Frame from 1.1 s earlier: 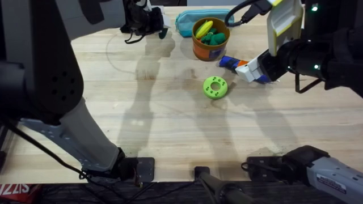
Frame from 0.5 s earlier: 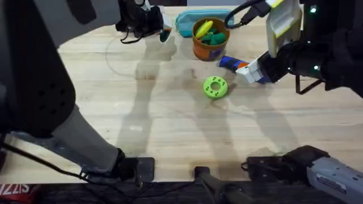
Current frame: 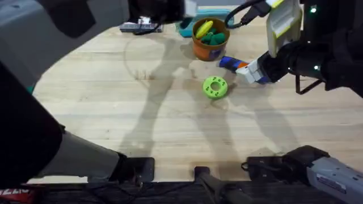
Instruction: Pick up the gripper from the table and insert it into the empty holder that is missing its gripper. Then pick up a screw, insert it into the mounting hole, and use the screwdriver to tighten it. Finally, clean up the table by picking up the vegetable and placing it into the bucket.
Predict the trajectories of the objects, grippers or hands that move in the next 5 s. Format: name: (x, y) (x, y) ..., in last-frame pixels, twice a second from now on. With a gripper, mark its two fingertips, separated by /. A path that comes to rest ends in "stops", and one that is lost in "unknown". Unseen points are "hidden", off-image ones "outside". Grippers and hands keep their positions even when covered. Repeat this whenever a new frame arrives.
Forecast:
green toy cucumber: (188, 20) hidden hidden (210, 29) stops
left gripper: (181, 19)/(193, 20) (204, 30)/(216, 32) (196, 29)/(220, 30) (175, 29)/(206, 28) (149, 52)/(179, 52) (149, 54)/(179, 54) (149, 55)/(179, 55) (147, 55)/(177, 55) (145, 54)/(175, 55) (142, 54)/(173, 55) (133, 55)/(165, 57)
right gripper: (241, 62)/(271, 53) (241, 62)/(271, 53) (241, 62)/(271, 53) (241, 64)/(271, 54) (242, 69)/(272, 59) (242, 69)/(272, 59) (242, 69)/(272, 59) (243, 69)/(273, 57) (245, 68)/(276, 55) (247, 68)/(278, 53) (252, 68)/(283, 55)

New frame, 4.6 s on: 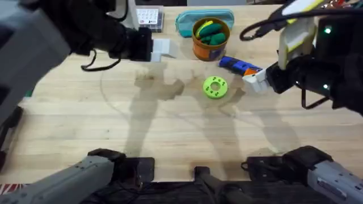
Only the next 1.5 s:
left gripper: (142, 54)/(173, 56) (131, 55)/(163, 57) (121, 56)/(152, 58) (112, 57)/(144, 59)
right gripper: (248, 68)/(278, 53) (253, 68)/(284, 56) (259, 68)/(290, 59) (263, 69)/(295, 61)

